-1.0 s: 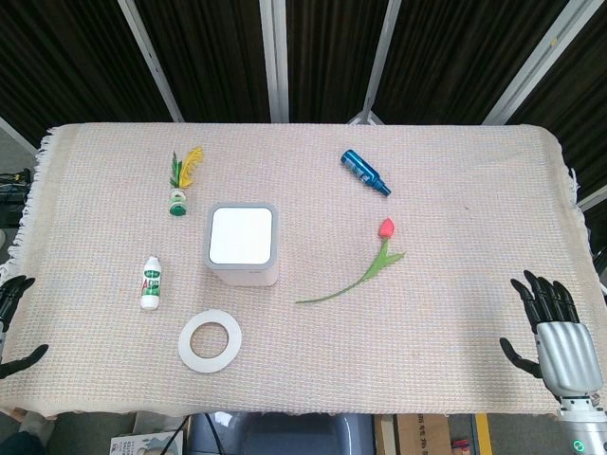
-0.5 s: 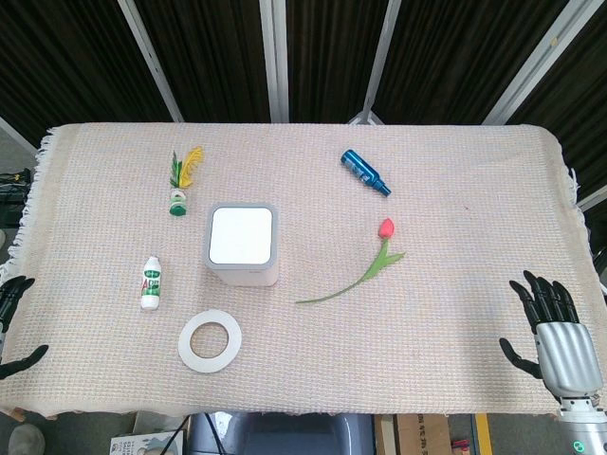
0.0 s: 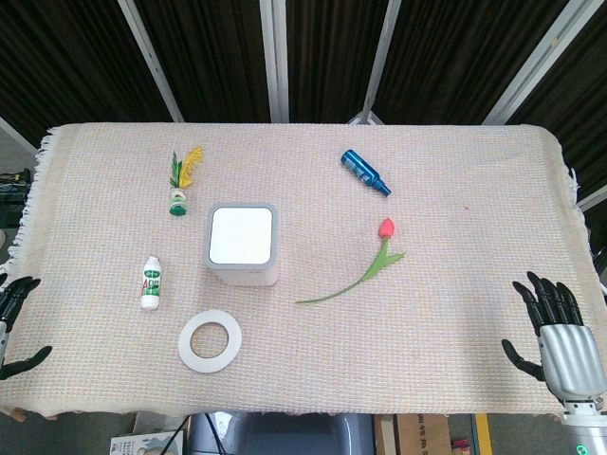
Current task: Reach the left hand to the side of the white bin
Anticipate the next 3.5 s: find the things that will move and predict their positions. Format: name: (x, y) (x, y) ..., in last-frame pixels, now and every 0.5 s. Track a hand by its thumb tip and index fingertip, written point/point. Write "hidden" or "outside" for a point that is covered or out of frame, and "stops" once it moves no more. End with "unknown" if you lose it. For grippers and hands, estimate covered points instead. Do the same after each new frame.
left robot hand: (50, 348)/(40, 281) (86, 330)/(85, 263) (155, 286)/(177, 244) (202, 283)/(228, 251) (220, 286)/(246, 256) (218, 282)/(241, 252) (219, 284)/(243, 250) (223, 286)/(246, 247)

